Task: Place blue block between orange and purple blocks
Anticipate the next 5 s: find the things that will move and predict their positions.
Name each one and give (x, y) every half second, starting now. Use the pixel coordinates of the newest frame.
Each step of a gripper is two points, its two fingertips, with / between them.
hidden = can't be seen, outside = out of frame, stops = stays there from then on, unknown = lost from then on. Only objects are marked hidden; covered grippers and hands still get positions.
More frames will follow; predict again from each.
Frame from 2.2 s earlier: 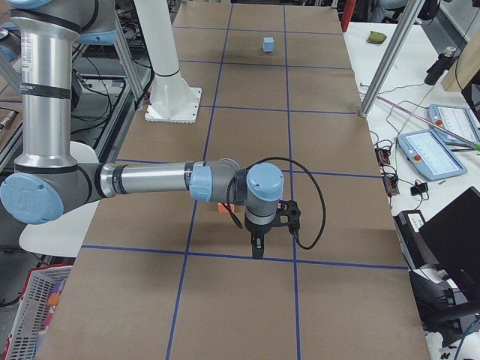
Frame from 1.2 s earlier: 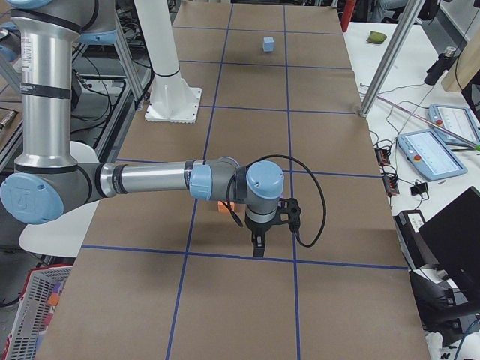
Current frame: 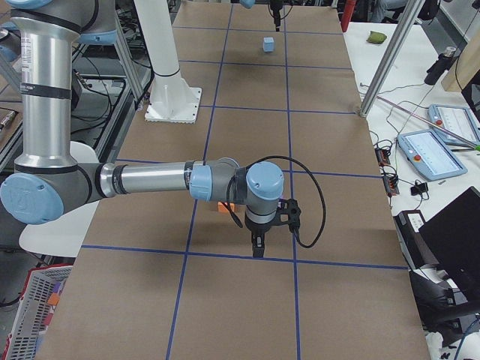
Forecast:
light blue block: (269, 44) (269, 44) (269, 44) (269, 44) (270, 47) (271, 50) (271, 63) (269, 85) (267, 101) (266, 106) (266, 106)
left gripper: (258, 257)/(259, 250) (257, 257)/(258, 250) (257, 257)/(257, 250) (256, 257)/(257, 250) (257, 253)/(258, 245) (259, 248)/(260, 241) (266, 231)/(267, 225) (279, 203)/(280, 197) (290, 169)/(290, 164) (292, 125)/(292, 121) (279, 106)/(279, 103)
right gripper: (277, 31)/(277, 29) (274, 37)/(274, 34) (271, 42)/(271, 39) (268, 48)/(268, 44) (269, 51)/(269, 47) (271, 55)/(271, 50) (271, 67)/(271, 63) (269, 89)/(269, 84) (269, 104)/(269, 99) (272, 97)/(272, 92) (281, 68)/(281, 64)

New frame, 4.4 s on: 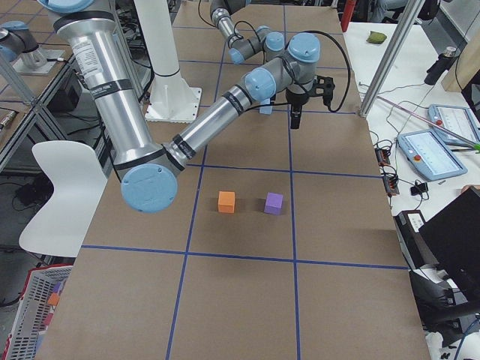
light blue block: (266, 106) (266, 106) (266, 106) (266, 106) (266, 106) (266, 106) (266, 106) (268, 106) (269, 128) (271, 151) (269, 168)
left gripper: (295, 129)/(295, 124) (281, 110)/(281, 107) (269, 93)/(269, 90) (271, 98)/(271, 94) (269, 102)/(269, 98) (266, 107)/(266, 102) (263, 112)/(264, 106) (266, 111)/(267, 106) (267, 134)/(268, 128) (268, 157)/(269, 150) (266, 175)/(268, 167)
right gripper: (270, 103)/(270, 97) (279, 74)/(279, 70) (288, 47)/(288, 43) (287, 33)/(287, 30) stops

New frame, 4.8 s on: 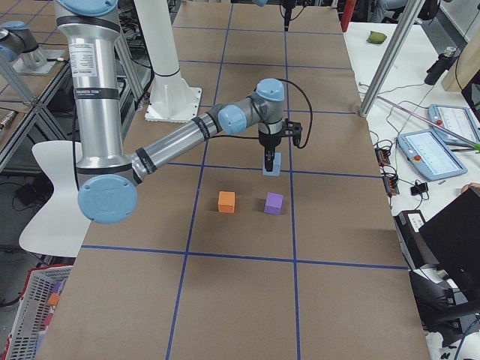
light blue block: (271, 164) (265, 175) (259, 186) (255, 194) (256, 197) (256, 199) (256, 200) (255, 201) hidden hidden hidden
left gripper: (269, 171)/(270, 164) (263, 181)/(264, 174) (257, 192)/(259, 184) (253, 200)/(255, 193) (254, 203)/(257, 196) (256, 202)/(258, 195) (258, 198)/(259, 192) (259, 198)/(260, 192) (258, 222)/(258, 216) (257, 247)/(257, 240) (256, 261)/(256, 253)

